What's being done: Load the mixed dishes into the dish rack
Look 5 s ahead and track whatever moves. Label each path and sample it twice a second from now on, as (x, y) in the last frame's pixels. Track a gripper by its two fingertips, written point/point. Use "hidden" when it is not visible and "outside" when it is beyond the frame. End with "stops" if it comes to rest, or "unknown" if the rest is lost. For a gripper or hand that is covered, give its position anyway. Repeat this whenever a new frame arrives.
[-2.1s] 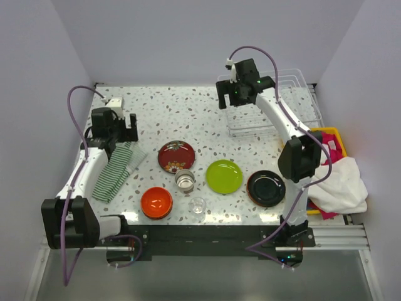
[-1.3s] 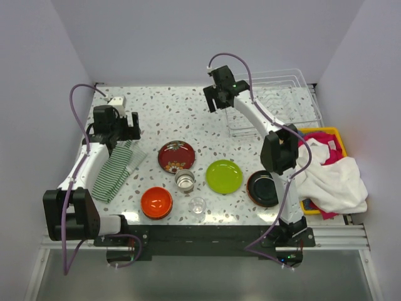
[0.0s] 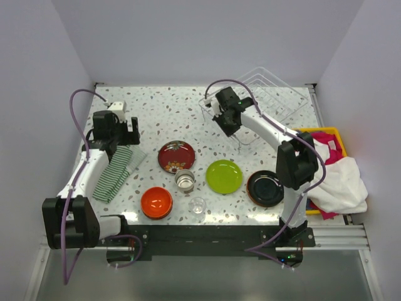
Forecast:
white wire dish rack: (253, 107) (244, 110) (236, 115) (226, 123) (221, 125) (224, 121) (229, 120) stops
cream metal cup: (185, 181) (185, 181) (185, 181) (185, 181) (185, 181) (185, 181) (185, 181) (185, 181) (185, 181) (185, 180) (181, 170)
robot's left gripper: (118, 135)/(139, 135) (119, 141)/(139, 142) (120, 142)/(140, 143) (121, 143)/(140, 144) (122, 145)/(141, 146) (125, 143)/(143, 144) (132, 143)/(150, 145) (133, 138)/(151, 141) (116, 136)/(138, 136) (108, 131)/(131, 130) (128, 108)/(146, 106)
robot's right gripper: (227, 135)/(228, 135) (229, 144)/(229, 144) (233, 149)/(233, 149) (239, 167)/(239, 167) (237, 163)/(237, 162) (241, 156)/(241, 156) (244, 167)/(245, 156) (222, 168)/(221, 154) (186, 194)/(185, 183) (185, 191)/(185, 185) (181, 174)/(181, 174)

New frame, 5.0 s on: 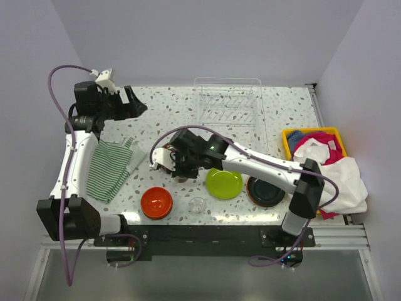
cream metal cup: (181, 172) (184, 128) (183, 120) (181, 113) (187, 104) (201, 83) (210, 81) (213, 82) (214, 84) (212, 88) (212, 91)
robot's left gripper: (127, 109)/(146, 106) (162, 96)/(166, 84) (178, 109)/(179, 93) (180, 114)/(181, 98) (181, 107)/(182, 94) (198, 72)/(204, 69) (202, 65)/(213, 70) (204, 69)/(216, 75) (208, 73)/(221, 80) (205, 79)/(218, 85) (204, 80)/(218, 88)
robot's right gripper: (181, 175)/(181, 175) (181, 138)/(181, 138) (180, 126)/(180, 126) (177, 122)/(177, 122) (179, 130)/(185, 116) (212, 135)/(225, 116) (237, 127)/(258, 115) (243, 129)/(264, 119) (245, 136)/(267, 126) (247, 141)/(268, 131) (247, 143)/(268, 133)

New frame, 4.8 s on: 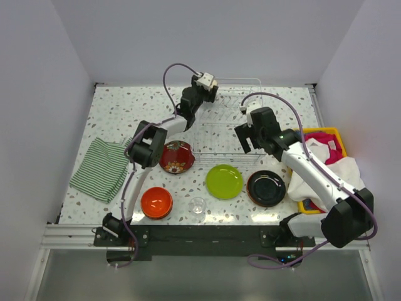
clear drinking glass: (197, 206) (197, 206) (197, 206) (197, 206) (197, 206) (197, 206) (197, 195) (193, 156) (188, 132) (185, 128) (183, 129)
robot's left gripper: (205, 80)/(217, 86) (204, 78)/(220, 87) (178, 53)/(199, 61) (143, 131)/(161, 135) (122, 133)/(142, 134) (117, 133)/(137, 133) (128, 137)/(144, 133) (156, 135)/(160, 121) (177, 122)/(180, 106) (183, 126)/(185, 110) (183, 126)/(186, 113)
robot's right gripper: (247, 143)/(268, 133) (245, 143)/(266, 133) (229, 154)/(242, 138) (207, 189)/(208, 174) (202, 201)/(204, 188) (201, 201)/(203, 192) (201, 197)/(201, 196) (200, 139)/(200, 139) (193, 132)/(193, 132) (190, 128)/(190, 127) (188, 130)/(188, 130)

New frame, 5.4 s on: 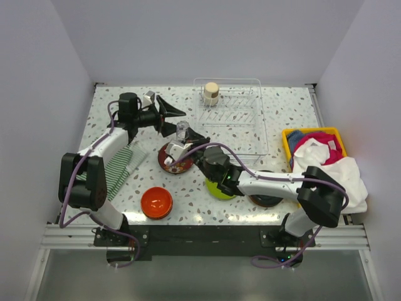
clear drinking glass: (182, 130) (182, 126) (181, 126) (189, 104) (213, 92) (227, 92) hidden hidden hidden hidden (223, 93)
robot's left gripper: (183, 128)/(186, 114) (183, 129)/(186, 115) (183, 126)/(185, 117) (188, 97)/(191, 91) (216, 76)/(224, 81) (225, 77)/(233, 85) (228, 79)/(235, 87) (228, 83)/(236, 91) (226, 84)/(236, 95) (225, 78)/(238, 90) (206, 55)/(220, 63)
robot's right gripper: (187, 128)/(187, 128) (187, 123)/(187, 123) (185, 124)/(185, 124) (203, 142)/(213, 124) (242, 138)/(259, 127) (249, 137)/(267, 127) (251, 137)/(269, 128) (251, 140)/(269, 131) (252, 139)/(271, 131) (249, 121)/(267, 115) (248, 108)/(249, 108)

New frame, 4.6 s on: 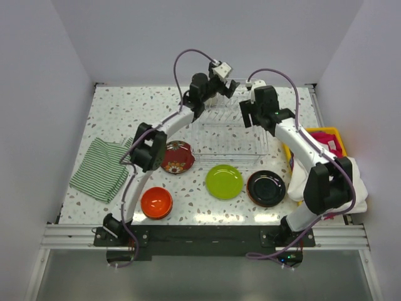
orange bowl: (157, 202) (157, 202) (157, 202) (157, 202) (157, 202) (157, 202) (157, 202) (157, 202) (157, 202) (157, 201) (172, 150)
robot's left gripper: (226, 69)/(239, 82) (195, 62)/(202, 66) (174, 118)/(180, 123) (158, 148)/(163, 155) (152, 164)/(154, 173) (136, 152)/(143, 157) (117, 141)/(127, 143) (119, 143)/(129, 144) (120, 143)/(130, 145) (121, 143)/(131, 145) (115, 123)/(125, 124)
robot's right gripper: (249, 120)/(267, 114) (243, 101)/(243, 101) (226, 104)/(234, 101) (230, 149)/(238, 141) (233, 159)/(238, 148) (187, 206)/(183, 193) (164, 225)/(159, 215) (162, 221)/(159, 214) (162, 219)/(159, 213) (160, 216)/(160, 216) (152, 172)/(152, 172)

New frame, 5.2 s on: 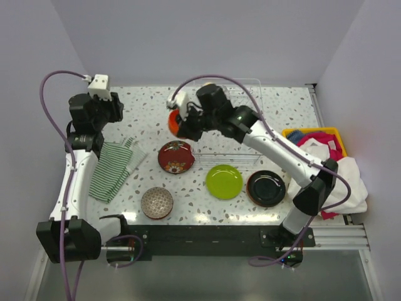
orange bowl: (180, 124) (212, 122) (214, 131) (215, 133) (230, 133) (228, 131) (221, 129) (221, 132) (225, 134) (240, 139) (242, 140)
robot's left gripper: (112, 103)/(123, 104) (158, 101)/(162, 102) (159, 98)/(162, 99) (161, 100)/(164, 101) (162, 101)/(166, 103) (163, 100)/(167, 102) (163, 103)/(166, 104) (166, 105)/(169, 106) (168, 107)/(171, 109) (167, 106)/(173, 108) (162, 111)/(167, 114)
robot's right gripper: (177, 135)/(177, 135) (210, 119)/(210, 119) (212, 126)/(212, 126) (214, 127)/(214, 127) (230, 128)/(230, 128) (228, 126)/(228, 126) (221, 123)/(221, 123) (224, 125)/(224, 125) (229, 127)/(230, 128) (244, 134)/(251, 135) (235, 131)/(235, 131)

